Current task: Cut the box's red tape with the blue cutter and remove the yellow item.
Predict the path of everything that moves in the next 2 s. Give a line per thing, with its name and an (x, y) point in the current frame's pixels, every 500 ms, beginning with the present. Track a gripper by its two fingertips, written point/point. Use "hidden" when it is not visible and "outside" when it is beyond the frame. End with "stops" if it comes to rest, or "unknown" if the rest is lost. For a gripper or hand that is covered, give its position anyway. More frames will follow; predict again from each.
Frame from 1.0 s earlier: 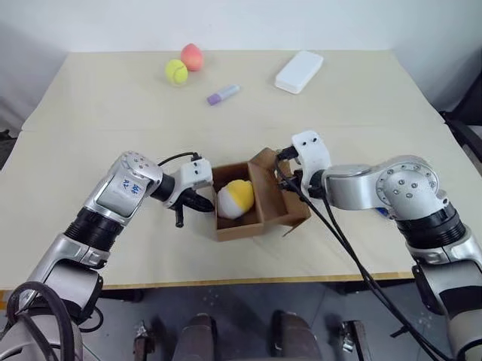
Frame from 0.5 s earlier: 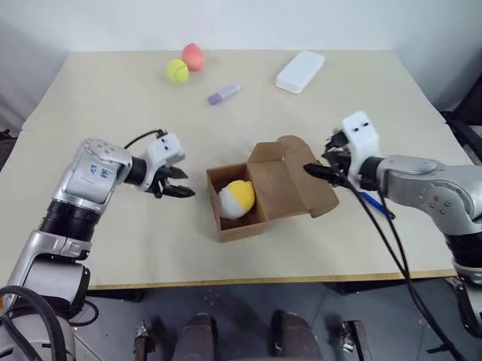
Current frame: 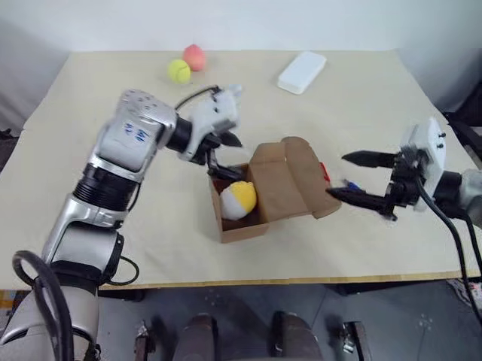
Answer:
yellow and white plush ball: (236, 199) (242, 201) (247, 159) (182, 112) (112, 143)
left gripper: (242, 177)/(242, 145) (243, 210)/(246, 189) (250, 162)/(247, 147) (186, 114)/(179, 103) (123, 148)/(104, 134)
right gripper: (326, 190)/(341, 157) (327, 215)/(343, 179) (336, 209)/(352, 173) (343, 199)/(357, 163) (347, 191)/(356, 158)

